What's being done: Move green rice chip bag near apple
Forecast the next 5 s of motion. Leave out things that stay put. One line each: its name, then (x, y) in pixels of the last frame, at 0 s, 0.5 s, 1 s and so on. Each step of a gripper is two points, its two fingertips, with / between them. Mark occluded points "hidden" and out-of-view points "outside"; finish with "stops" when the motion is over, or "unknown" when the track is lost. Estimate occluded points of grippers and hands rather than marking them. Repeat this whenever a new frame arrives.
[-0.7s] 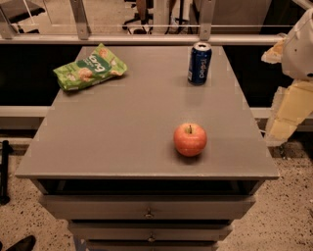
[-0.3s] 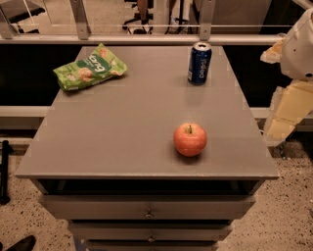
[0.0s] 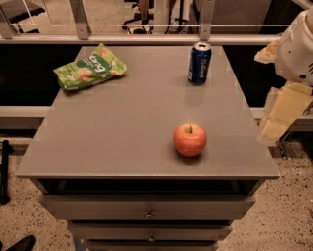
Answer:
green rice chip bag: (90, 69) (90, 69) (90, 69) (90, 69) (90, 69) (90, 69) (90, 69) (90, 69) (88, 69) (89, 67) (94, 64)
robot gripper with yellow fingers: (264, 142)/(256, 59) (210, 119)/(207, 47) (175, 106)/(175, 38) (149, 99)/(152, 34) (125, 96)/(132, 34) (106, 94)/(115, 41) (87, 93)/(99, 47) (73, 91)/(86, 54) (70, 90)/(81, 61) (76, 84)/(82, 68) (86, 76)/(90, 62)

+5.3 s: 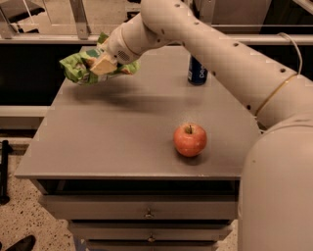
green rice chip bag: (98, 62) (114, 70) (133, 79) (142, 88) (152, 96) (159, 102) (157, 104) (162, 108) stops
robot gripper with yellow fingers: (93, 71)/(95, 58) (112, 78)/(112, 59) (133, 86)/(128, 65) (144, 93)/(137, 73) (156, 100)/(147, 81) (164, 106)/(153, 87) (163, 109)/(152, 89) (170, 118)/(151, 92) (185, 124)/(151, 74) (187, 123)/(161, 69) (196, 115)/(183, 58)

